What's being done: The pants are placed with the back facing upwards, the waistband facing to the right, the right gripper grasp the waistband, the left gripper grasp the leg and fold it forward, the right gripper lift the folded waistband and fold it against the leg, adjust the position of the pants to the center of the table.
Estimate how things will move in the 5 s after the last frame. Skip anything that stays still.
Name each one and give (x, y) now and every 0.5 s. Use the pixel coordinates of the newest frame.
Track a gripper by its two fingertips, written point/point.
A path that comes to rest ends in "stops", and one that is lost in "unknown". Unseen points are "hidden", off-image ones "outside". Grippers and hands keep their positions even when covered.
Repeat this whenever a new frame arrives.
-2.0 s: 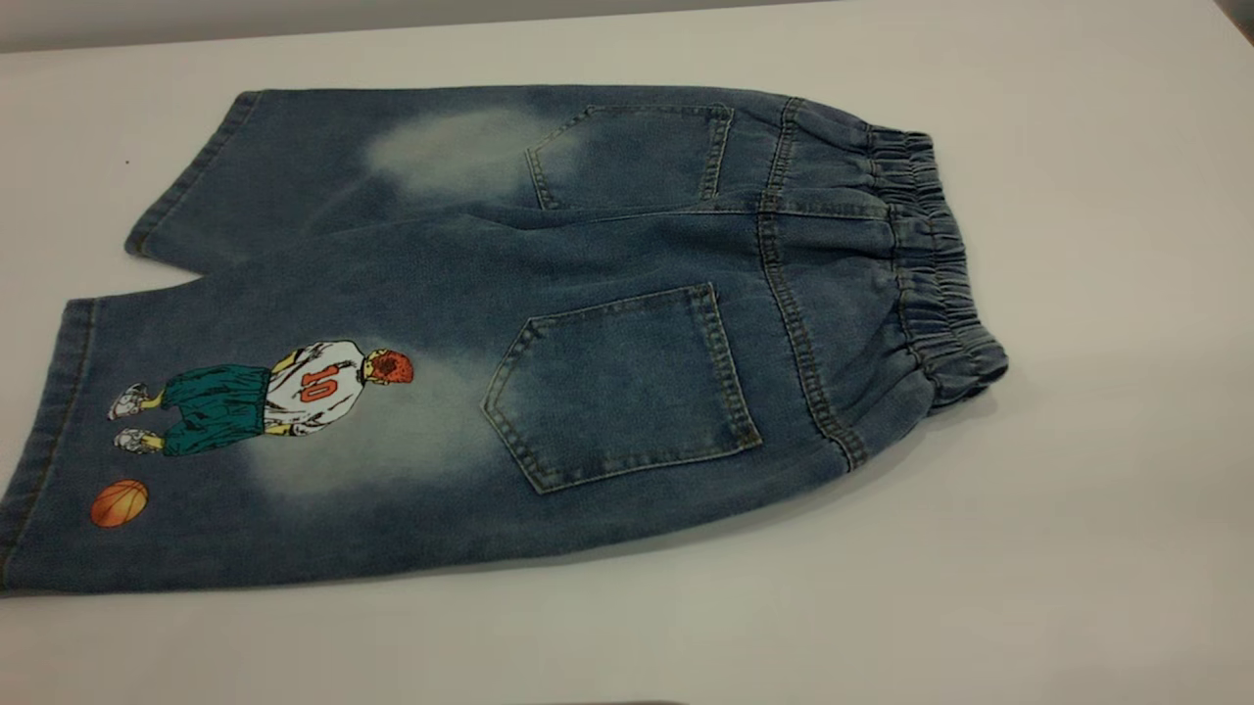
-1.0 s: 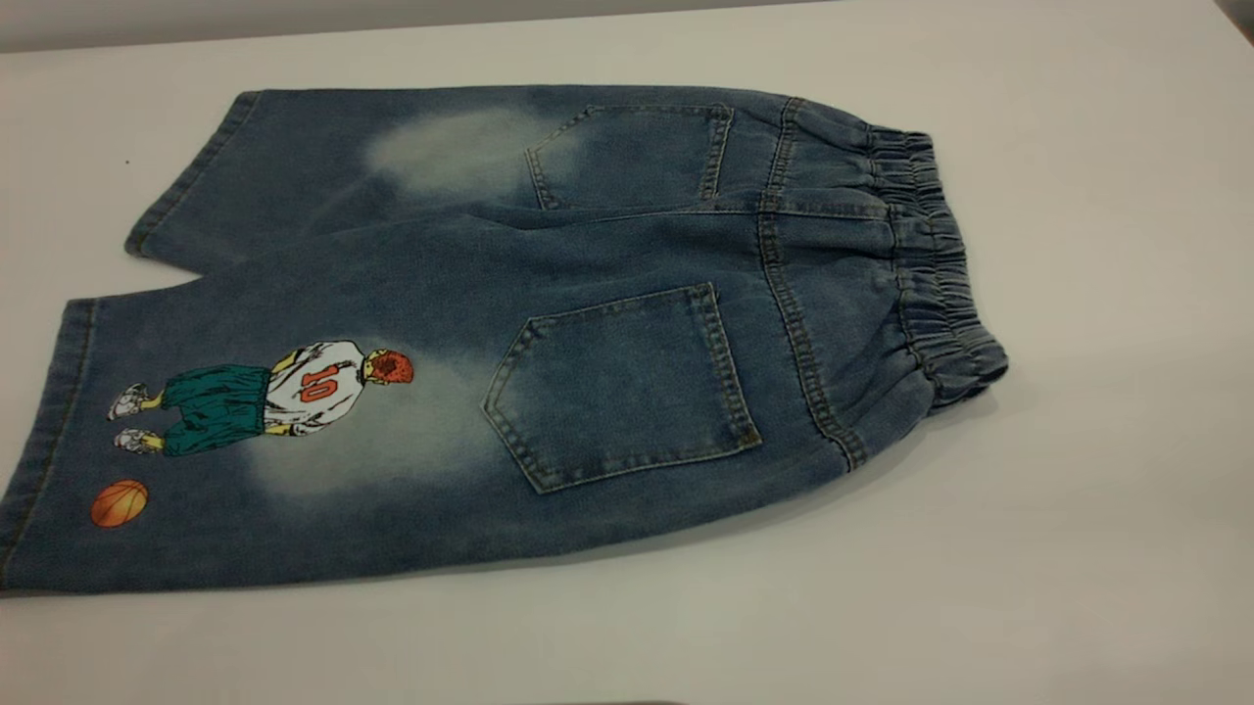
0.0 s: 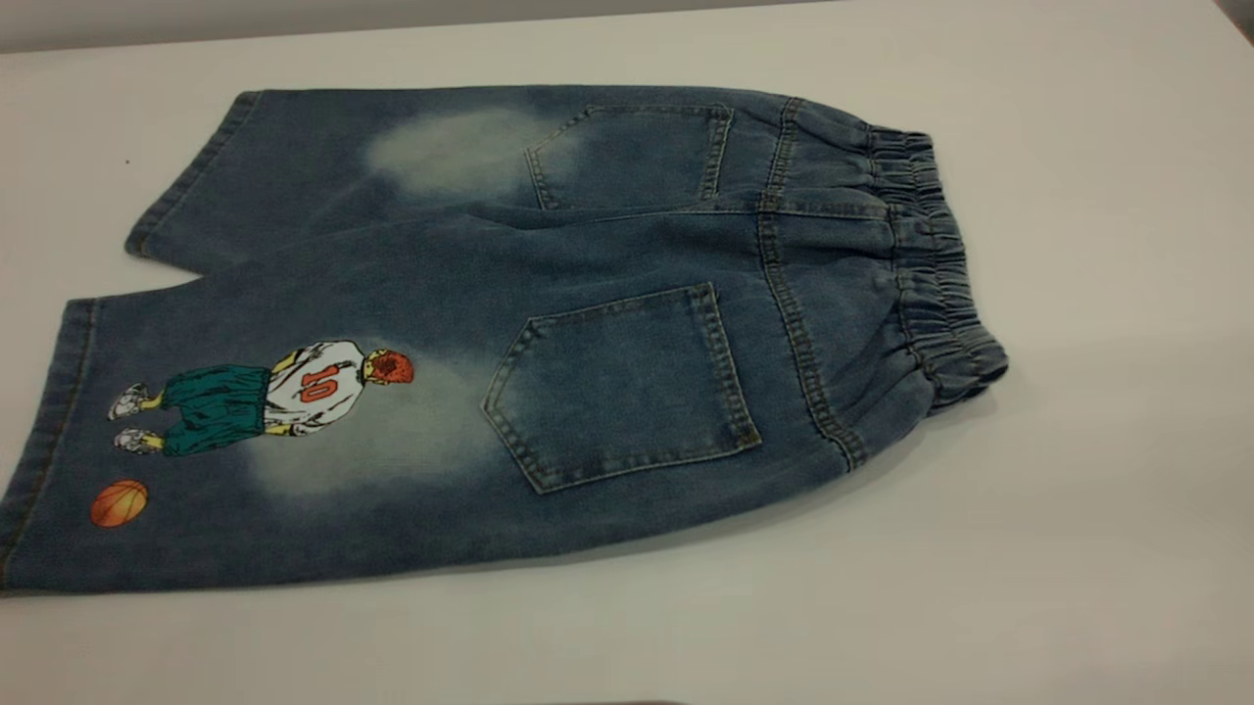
robot's left gripper: outside outside outside (98, 182)/(176, 196) (106, 187)/(184, 199) (107, 185)/(184, 198) (107, 185)/(184, 198) (97, 194)/(172, 213) (22, 339)/(91, 372) (8, 471)/(57, 529) (63, 490)/(106, 549)
robot's right gripper: outside outside (1115, 181)/(1214, 228) (933, 314)/(1008, 369) (949, 297)/(1006, 364) (934, 305)/(990, 368) (925, 314)/(978, 377) (914, 319)/(952, 369) (936, 344)/(939, 347) stops

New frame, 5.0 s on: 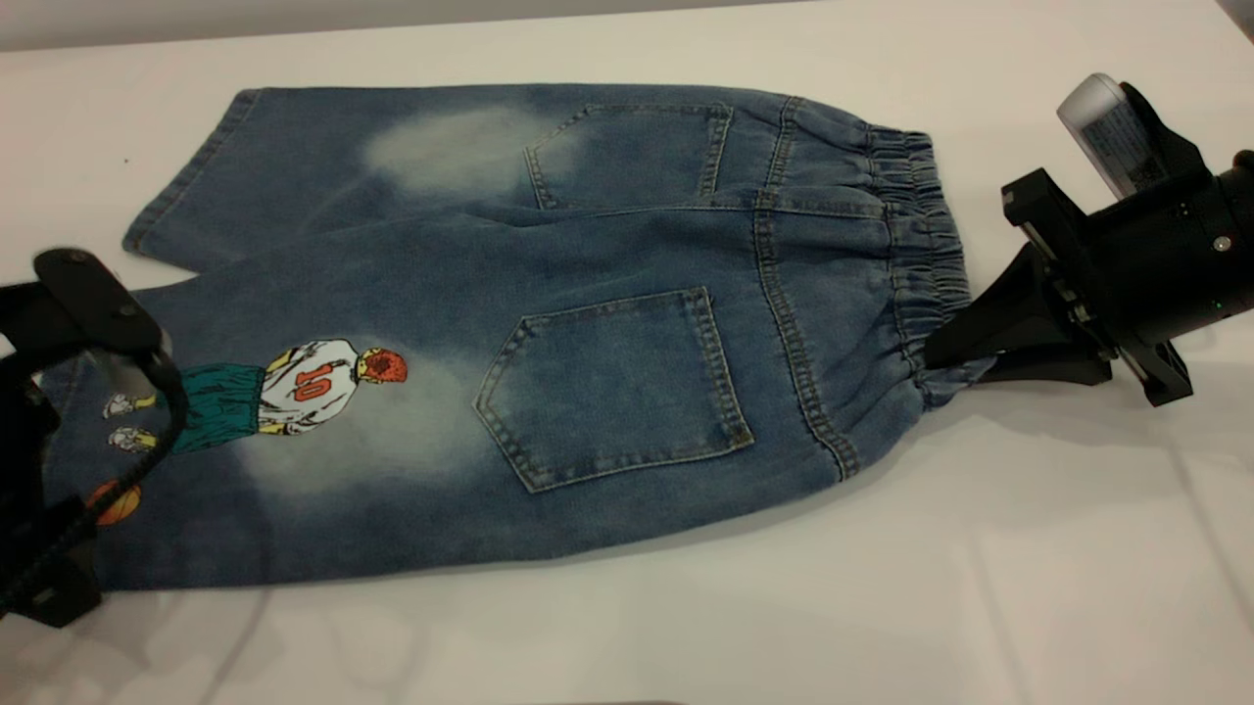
blue denim pants: (488, 329) (488, 329) (490, 320) (520, 291) (510, 259) (563, 215) (572, 202) stops
robot's left gripper: (65, 498)/(107, 557) (85, 506)/(116, 551) (109, 496)/(110, 499) (29, 323)/(32, 326) outside (171, 4)/(174, 6) outside (260, 20)/(266, 22) (259, 15)/(298, 27) (250, 24)/(299, 34) (236, 42)/(286, 53)
robot's right gripper: (936, 342)/(939, 347) (934, 340)/(938, 346) (926, 332)/(930, 338) (954, 256)/(958, 262) (974, 240)/(979, 248) (978, 90)/(981, 101) (983, 107)/(986, 116) (958, 110)/(960, 121) (964, 106)/(967, 128) (930, 54)/(946, 127) (881, 17)/(902, 110)

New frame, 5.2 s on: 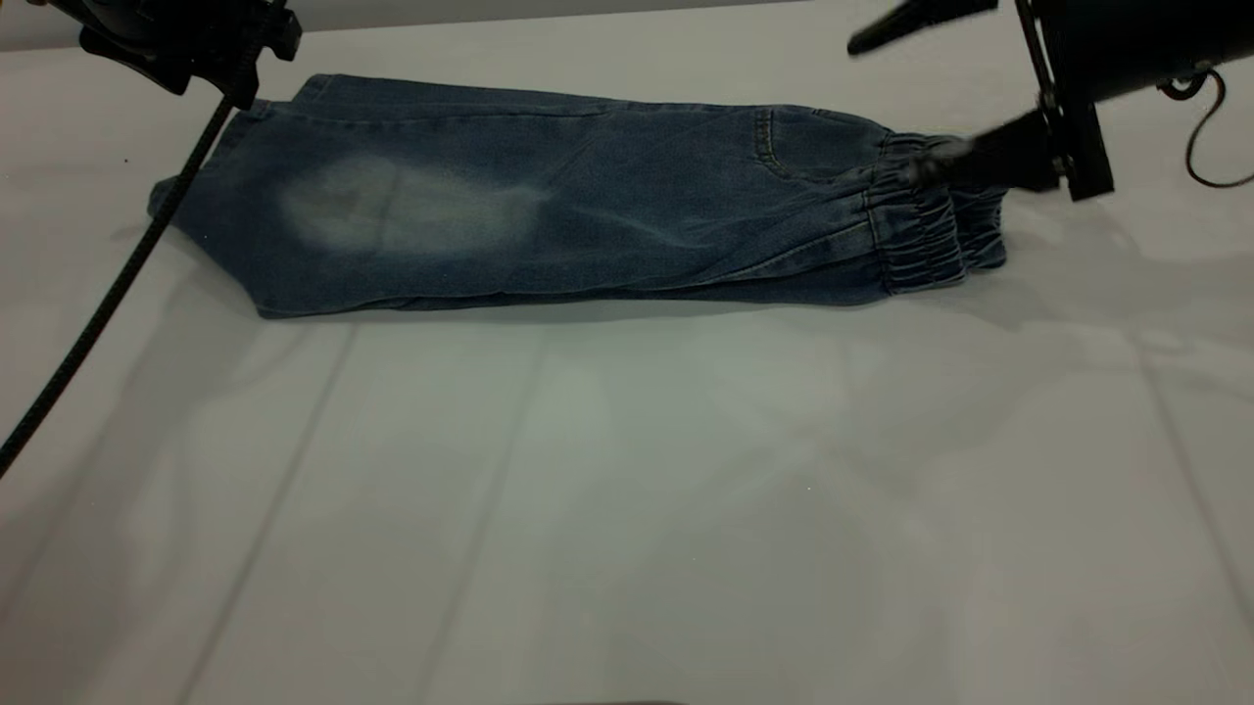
blue denim pants: (568, 204) (568, 204) (568, 200) (565, 193) (560, 188) (572, 184) (579, 187) (585, 190) (619, 195) (602, 211) (582, 226)
robot's left gripper: (236, 42)/(286, 53) (236, 42)/(286, 53) (231, 48)/(282, 59) (251, 61)/(300, 73) (533, 39)/(579, 58) (686, 203)/(728, 228) (643, 152)/(685, 178) (614, 190)/(655, 216) (570, 98)/(614, 122) outside outside
robot's right gripper: (878, 46)/(904, 136) (881, 179)/(942, 259) (883, 199)/(936, 279) (925, 212)/(934, 224) (911, 167)/(916, 172) outside outside outside outside outside (556, 109)/(563, 109)

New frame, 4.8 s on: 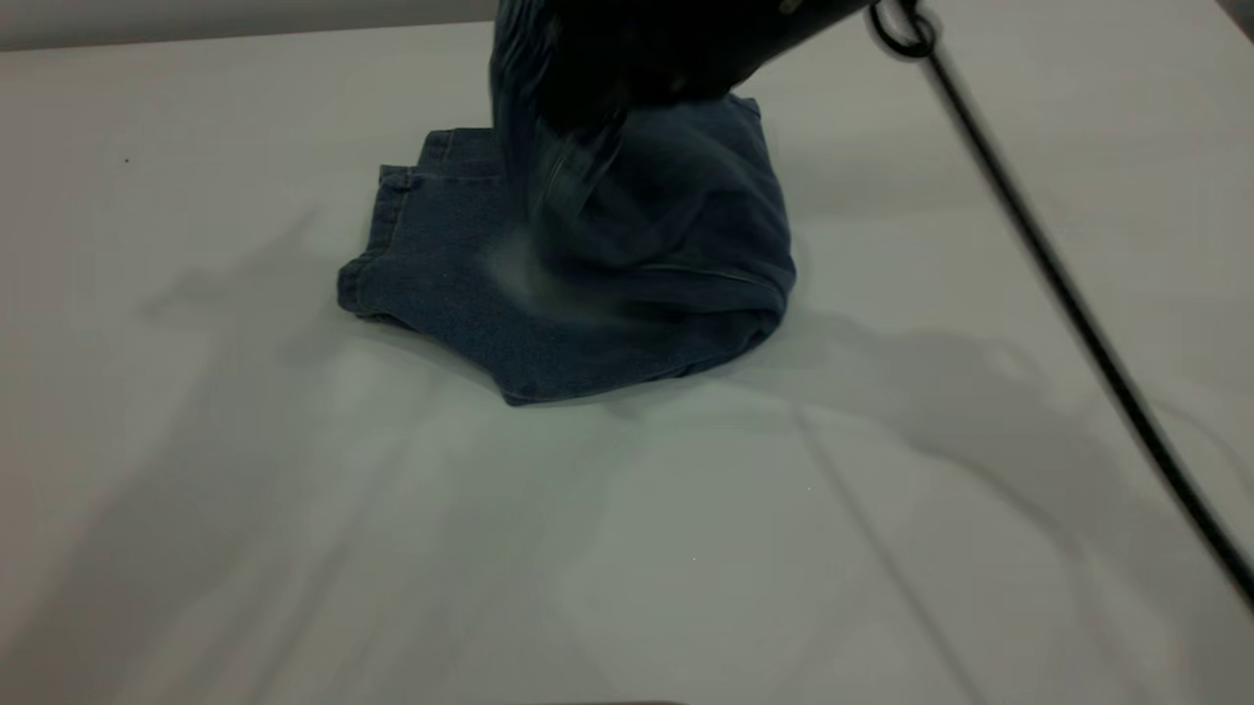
blue denim pants: (586, 223) (573, 231) (551, 242) (541, 245) (541, 245) (548, 248) (570, 261) stops
robot's right gripper: (579, 69)/(585, 69) (533, 101)/(569, 98) (358, 98)/(449, 92) (403, 85)/(502, 100) (439, 154)/(529, 182) (496, 246)/(575, 261) (529, 276)/(610, 280) outside outside outside outside

